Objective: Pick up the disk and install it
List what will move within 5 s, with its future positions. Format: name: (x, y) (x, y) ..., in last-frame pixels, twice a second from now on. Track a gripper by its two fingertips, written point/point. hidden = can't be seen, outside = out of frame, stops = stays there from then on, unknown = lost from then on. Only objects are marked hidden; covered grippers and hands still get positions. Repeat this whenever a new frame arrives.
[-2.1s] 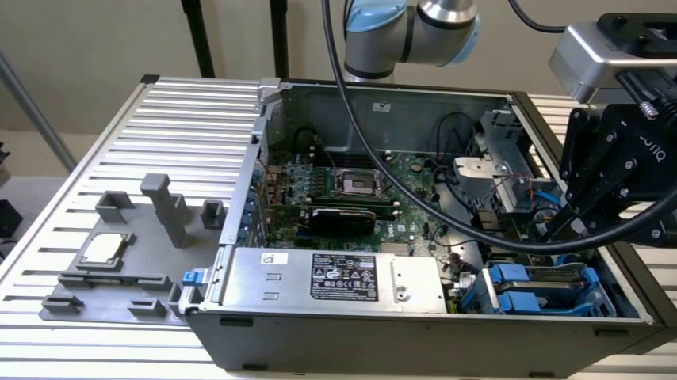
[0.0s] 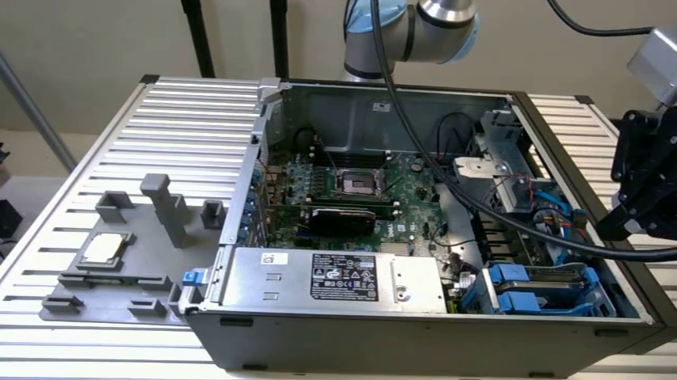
gripper: (607, 231)/(607, 231) (607, 231)/(608, 232) (599, 231)/(599, 232) (594, 233)/(594, 233) (593, 235)/(593, 236) (602, 240)/(603, 240) (602, 242)/(602, 243) (585, 245)/(585, 246) (574, 245)/(574, 246) (565, 243)/(565, 244) (556, 232)/(562, 243)

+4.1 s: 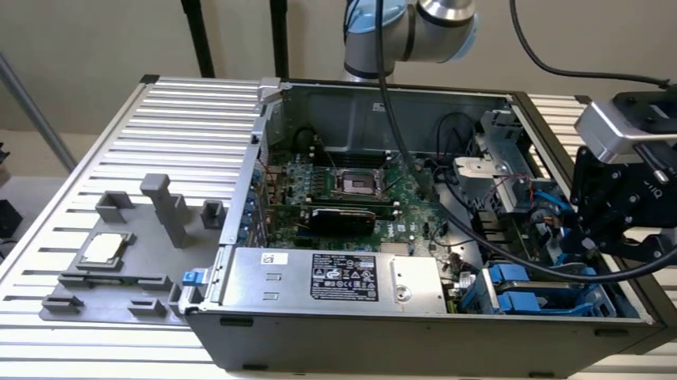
gripper: (572, 245)/(572, 246) (564, 242)/(564, 243) (554, 228)/(563, 244) (543, 222)/(557, 248) (537, 226)/(551, 252) (542, 235)/(557, 263) (550, 238)/(565, 267) (561, 239)/(577, 269) (570, 243)/(586, 273) (575, 245)/(592, 275) (574, 246)/(592, 276)

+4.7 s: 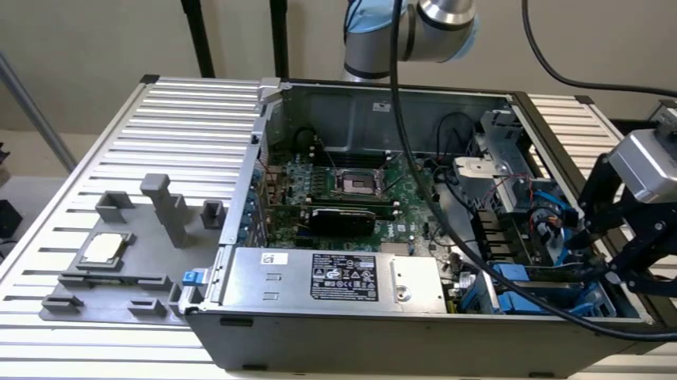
gripper: (575, 245)/(592, 275) (573, 246)/(592, 276) (574, 247)/(594, 276) (576, 246)/(597, 276) (575, 246)/(596, 275) (574, 246)/(596, 275) (577, 250)/(593, 270) (580, 254)/(589, 266) (581, 255)/(589, 265) (581, 257)/(585, 263) (570, 257)/(574, 263)

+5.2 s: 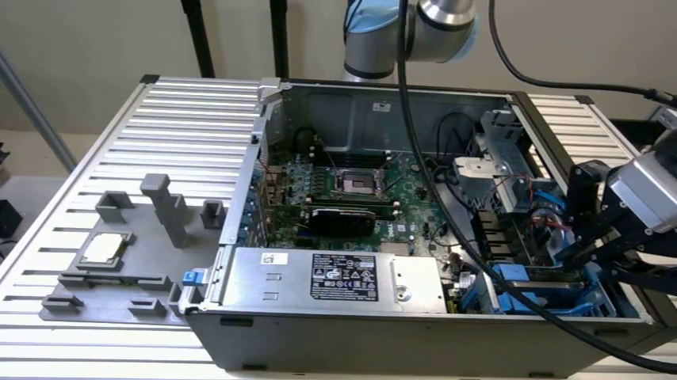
gripper: (566, 257)/(570, 262) (561, 257)/(565, 263) (559, 258)/(563, 264) (558, 259)/(562, 265) stops

